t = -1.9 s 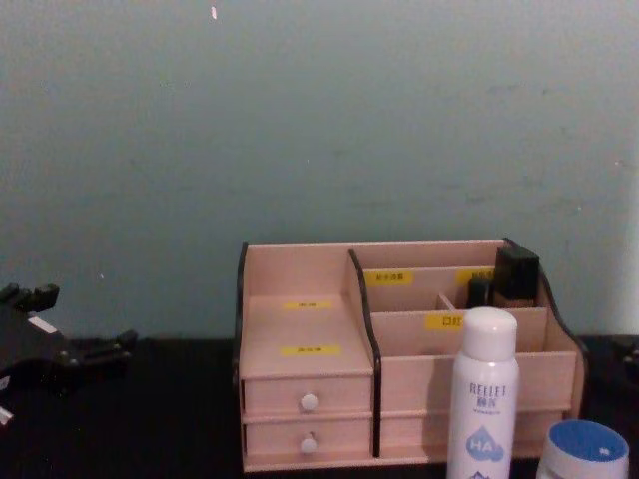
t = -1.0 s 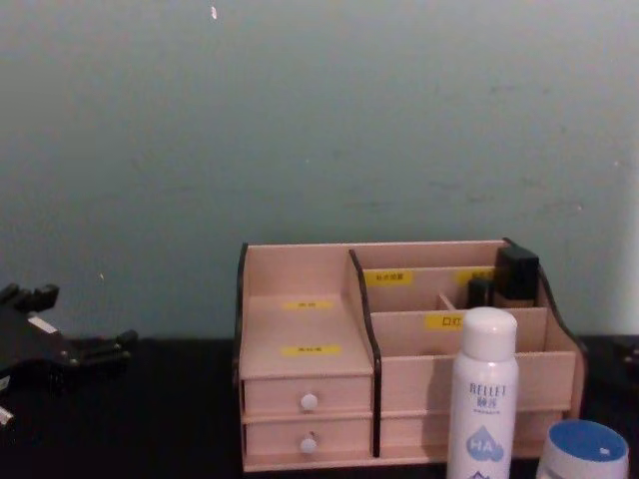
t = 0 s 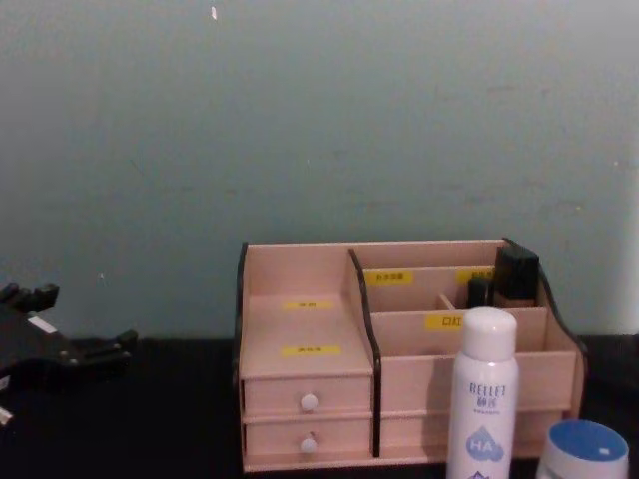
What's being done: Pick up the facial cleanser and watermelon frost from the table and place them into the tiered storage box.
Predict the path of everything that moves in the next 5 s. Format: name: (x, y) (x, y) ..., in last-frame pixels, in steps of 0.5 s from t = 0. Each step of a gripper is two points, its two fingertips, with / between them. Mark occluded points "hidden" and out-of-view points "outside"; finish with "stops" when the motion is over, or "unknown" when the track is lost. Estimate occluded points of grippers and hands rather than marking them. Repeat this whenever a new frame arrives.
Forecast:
robot's right gripper: outside outside (600, 386)/outside (544, 409)/(603, 350) (507, 421)/(566, 365) (477, 416)/(536, 363) (459, 402)/(519, 354) (443, 408)/(503, 363) (441, 410)/(501, 366) (443, 408)/(500, 366) (453, 399)/(488, 372)

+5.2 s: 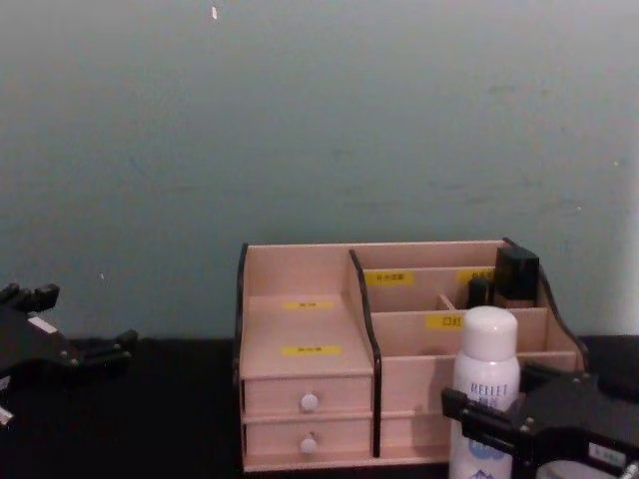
white spray bottle: (485, 410) (485, 409) (478, 349) (463, 267) (449, 229) (437, 217) (427, 218) (422, 227) (418, 239) (413, 255) (412, 265)
robot's right gripper: (453, 398)/(488, 372) (452, 398)/(487, 371) (448, 344)/(484, 320) (431, 245)/(468, 225) (420, 206)/(456, 189) (410, 206)/(445, 190) (398, 209)/(433, 194) (396, 217)/(431, 202) (393, 229)/(426, 214) (387, 246)/(420, 231) (386, 257)/(419, 242)

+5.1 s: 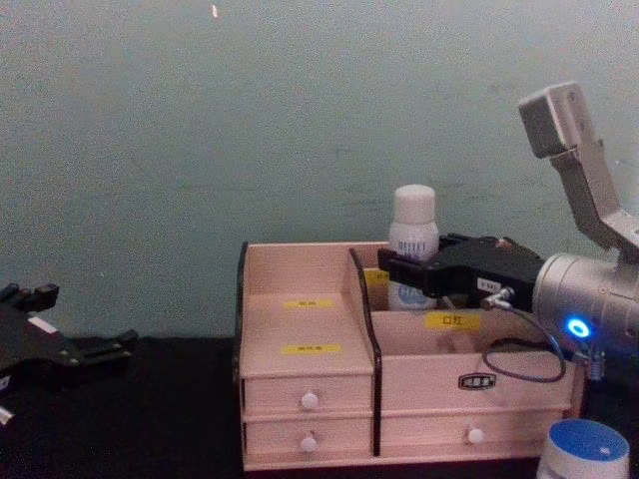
white spray bottle: (412, 266) (409, 276) (407, 281) stops
robot's right gripper: (387, 257)/(420, 242) (387, 258)/(421, 242) (377, 263)/(432, 238) (379, 255)/(435, 228) (428, 230)/(485, 195) (537, 269)/(592, 222) (602, 360)/outside (593, 410)/outside (586, 438)/(634, 403) (577, 456)/(626, 415) (573, 460)/(622, 419)

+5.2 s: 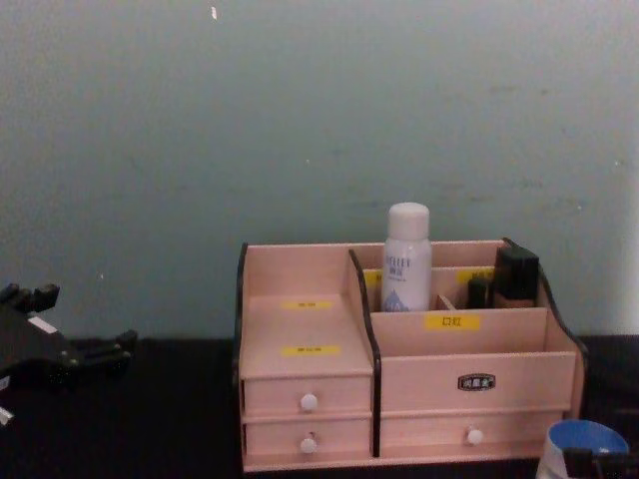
clear jar with blue lid: (581, 473) (581, 473) (581, 473) (581, 473) (581, 473) (580, 473) (580, 473) (577, 468) (548, 436) (480, 371) (415, 334)
robot's right gripper: (573, 461)/(622, 421) (569, 467)/(618, 428) (568, 471)/(618, 433) (566, 474)/(616, 435) (566, 474)/(616, 435) (568, 471)/(613, 437) (572, 467)/(608, 439) (572, 467)/(608, 439) (549, 433)/(582, 403) (473, 360)/(504, 332) (401, 321)/(433, 295)

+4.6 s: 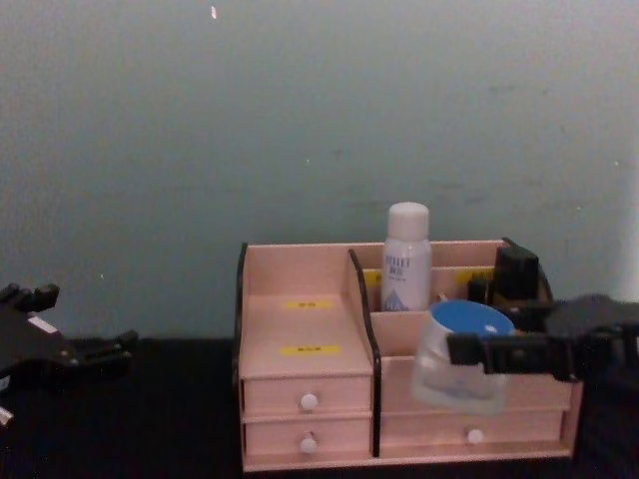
clear jar with blue lid: (463, 356) (403, 328) (361, 317) (330, 315) (313, 310) (308, 304) (304, 307) stops
robot's right gripper: (457, 348)/(488, 320) (393, 317)/(425, 291) (350, 306)/(383, 283) (319, 305)/(353, 284) (302, 298)/(337, 278) (296, 292)/(331, 275) (292, 295)/(328, 279) (294, 297)/(330, 282) (294, 297)/(330, 283) (289, 301)/(338, 281) (290, 288)/(340, 267)

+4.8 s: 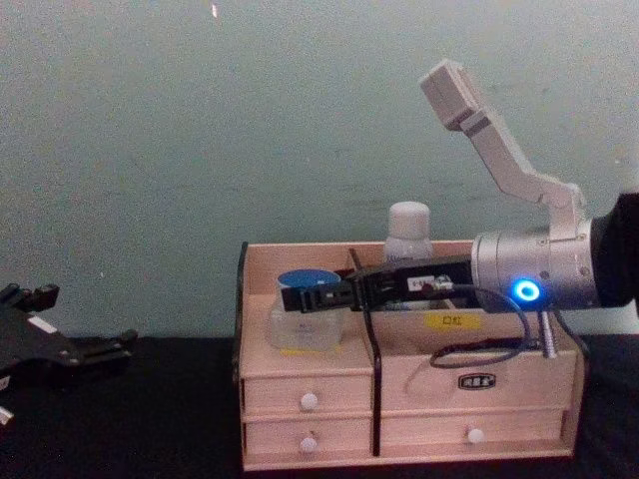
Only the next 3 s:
robot's right gripper: (288, 301)/(338, 280) (304, 265)/(354, 242) (428, 280)/(470, 258) (612, 276)/outside outside outside outside

